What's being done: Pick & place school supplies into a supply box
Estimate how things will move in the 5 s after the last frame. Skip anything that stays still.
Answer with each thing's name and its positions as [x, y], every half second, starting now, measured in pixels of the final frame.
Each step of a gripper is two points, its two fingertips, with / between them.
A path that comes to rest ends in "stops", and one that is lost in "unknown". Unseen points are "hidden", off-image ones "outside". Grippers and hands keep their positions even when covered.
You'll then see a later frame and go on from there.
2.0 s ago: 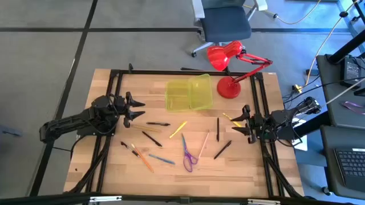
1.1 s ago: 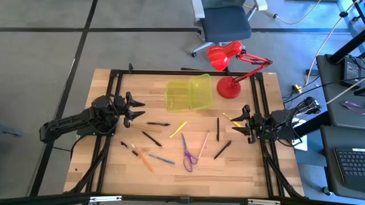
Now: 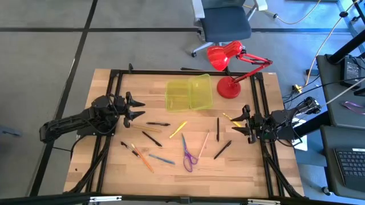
robot's left gripper: [146, 105]/[145, 112] [146, 105]/[145, 112] [146, 105]/[145, 112] [146, 105]/[145, 112] [146, 105]/[145, 112] [146, 105]/[145, 111] [153, 105]/[154, 112] [161, 120]/[160, 127] [162, 121]/[162, 127] [162, 123]/[162, 126] [162, 124]/[162, 125]
robot's right gripper: [232, 128]/[231, 121] [232, 128]/[231, 121] [232, 128]/[231, 121] [232, 128]/[231, 121] [232, 127]/[230, 121] [231, 125]/[230, 119] [231, 116]/[232, 110] stops

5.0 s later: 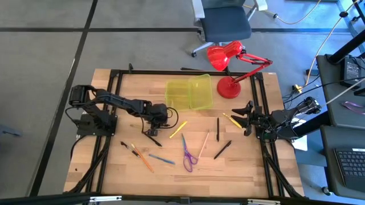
gray and black pen: [158, 124] [171, 116] [190, 100] [197, 92] [198, 95] [198, 97] stops
robot's left gripper: [162, 124]/[162, 125] [175, 117]/[175, 118] [195, 98]/[195, 98] [200, 95]/[199, 95] [202, 99]/[202, 100] [202, 100]/[202, 100] [202, 100]/[201, 101] [199, 100]/[199, 101] [200, 100]/[199, 101] [201, 101]/[200, 102] [202, 95]/[200, 99]

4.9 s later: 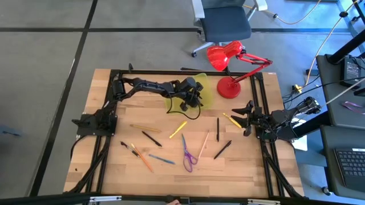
robot's left gripper: [202, 98]/[200, 101] [204, 95]/[204, 100] [184, 115]/[183, 120] [178, 116]/[179, 121] [173, 114]/[174, 118] [177, 111]/[177, 116] [179, 104]/[179, 108] [179, 100]/[179, 105] stops
robot's right gripper: [231, 116]/[232, 110] [232, 111]/[234, 105] [232, 111]/[234, 105] [232, 112]/[234, 105] [232, 112]/[234, 105] [233, 111]/[235, 105] [235, 124]/[239, 120] [236, 123]/[240, 120] [235, 125]/[239, 121] [235, 126]/[238, 122] [235, 125]/[237, 124]

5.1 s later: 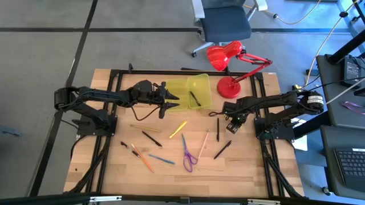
yellow pen: [232, 120] hidden [212, 115] [200, 90] [198, 91] [197, 93] stops
robot's right gripper: [236, 125]/[237, 124] [233, 126]/[234, 125] [208, 112]/[209, 111] [200, 93]/[202, 92] [202, 96]/[204, 95] [202, 96]/[204, 95] [201, 96]/[204, 94] [204, 101]/[207, 97] [211, 117]/[215, 114] stops

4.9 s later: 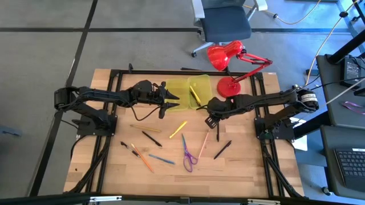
black pen: [218, 129] [218, 129] [218, 129] [218, 129] [218, 129] [218, 130] [219, 130] [210, 122] [203, 110] [202, 100] [202, 96]
robot's right gripper: [211, 118]/[214, 115] [211, 117]/[215, 114] [211, 119]/[215, 117] [215, 128]/[220, 127] [216, 132]/[221, 131] [220, 131]/[221, 131] [221, 131]/[222, 130] [211, 128]/[212, 128] [204, 98]/[205, 98] stops

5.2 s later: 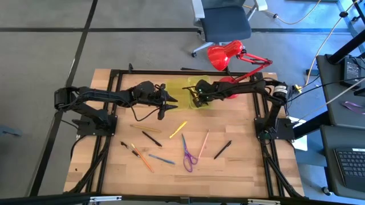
robot's left gripper: [178, 102]/[178, 107] [177, 102]/[177, 107] [177, 102]/[177, 107] [177, 102]/[177, 107] [178, 102]/[178, 107] [178, 102]/[178, 108] [179, 103]/[179, 111] [177, 120]/[179, 128] [183, 121]/[186, 128] [180, 120]/[184, 126] [181, 124]/[183, 128]
robot's right gripper: [201, 98]/[204, 96] [197, 93]/[201, 91] [193, 106]/[196, 102] [194, 126]/[196, 121] [203, 136]/[203, 130] [211, 140]/[211, 134] stops

